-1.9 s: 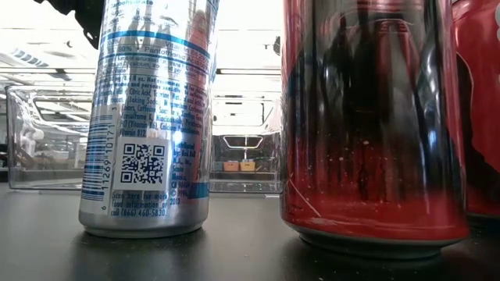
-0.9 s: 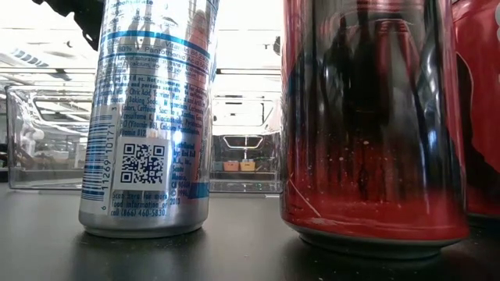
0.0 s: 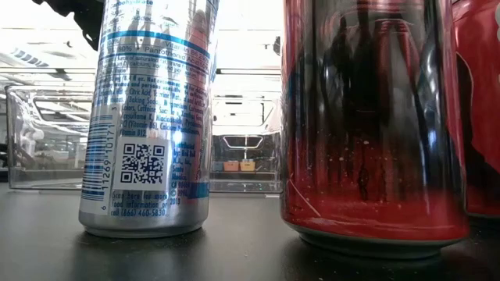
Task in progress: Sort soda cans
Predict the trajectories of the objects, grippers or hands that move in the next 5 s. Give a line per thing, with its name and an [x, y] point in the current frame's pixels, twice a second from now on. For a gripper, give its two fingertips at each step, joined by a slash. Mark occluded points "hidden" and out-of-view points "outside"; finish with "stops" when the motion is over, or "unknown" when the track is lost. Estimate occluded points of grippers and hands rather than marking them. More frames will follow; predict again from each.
silver and blue Red Bull can: [152, 105] [152, 105] [152, 105] [154, 105] [157, 97] [137, 69] [202, 62] [234, 81] [223, 121] [218, 135] [213, 141]
left gripper: [131, 20]/[119, 0] [131, 20]/[119, 0] [131, 20]/[119, 0] [131, 21]/[119, 0] [131, 22]/[119, 1] [130, 21]/[118, 1] [130, 20]/[119, 0] [132, 20]/[121, 1] [120, 19]/[117, 2] [99, 16]/[105, 2] [98, 18]/[103, 6]
right gripper: outside outside outside [133, 3]/[201, 38] [139, 12]/[198, 54] [134, 0]/[187, 30] [193, 21]/[229, 37] [222, 58]/[246, 62] [210, 104]/[232, 104] [206, 121]/[228, 123] [201, 127]/[225, 128]

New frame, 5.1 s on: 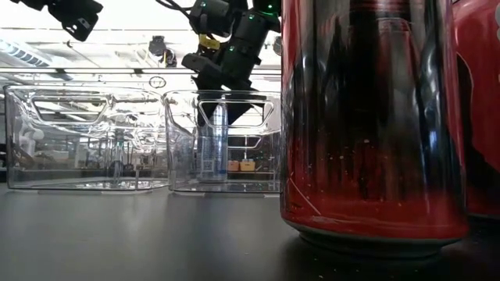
left gripper: [98, 18]/[103, 6] [98, 19]/[102, 7] [98, 19]/[102, 7] [98, 19]/[102, 7] [98, 19]/[103, 7] [98, 19]/[103, 8] [98, 20]/[103, 10] [98, 21]/[102, 11] [111, 9]/[108, 5] [118, 11]/[114, 10] [117, 15]/[114, 13]
right gripper: [200, 127]/[225, 128] [200, 129]/[226, 130] [200, 129]/[226, 130] [199, 126]/[225, 127] [209, 101]/[232, 109] [221, 53]/[248, 72] [230, 16]/[258, 43] [232, 3]/[260, 24] outside outside outside

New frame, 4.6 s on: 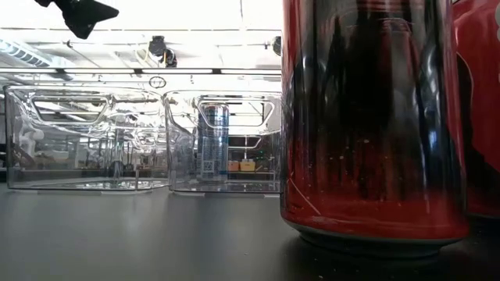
left gripper: [119, 12]/[116, 11] [117, 15]/[113, 14] [114, 18]/[111, 17] [78, 27]/[74, 25] outside outside outside outside outside outside outside

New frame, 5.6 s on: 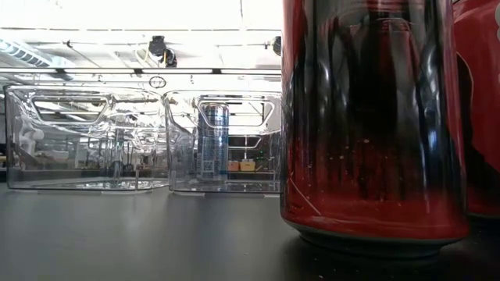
silver and blue Red Bull can: hidden hidden [120, 27] [165, 48] [220, 73] [243, 109] [248, 131] [247, 136] stops
left gripper: outside outside [98, 0]/[121, 0] [149, 21]/[161, 23] [212, 48]/[210, 51] [235, 87]/[235, 89] [240, 111]/[243, 112] [240, 118]/[244, 118] stops

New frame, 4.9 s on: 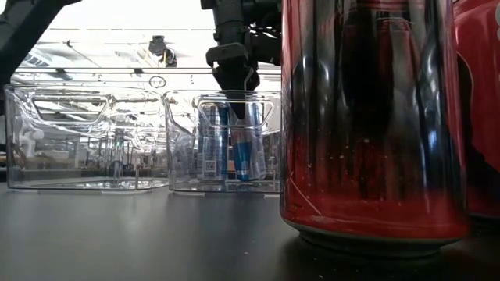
left gripper: [241, 119]/[244, 120] [247, 118]/[248, 119] [244, 119]/[245, 120] [245, 118]/[247, 120] [247, 118]/[249, 119] [246, 118]/[248, 120] [244, 119]/[246, 121] [241, 111]/[244, 111] [237, 70]/[241, 58] [233, 37]/[238, 15] outside

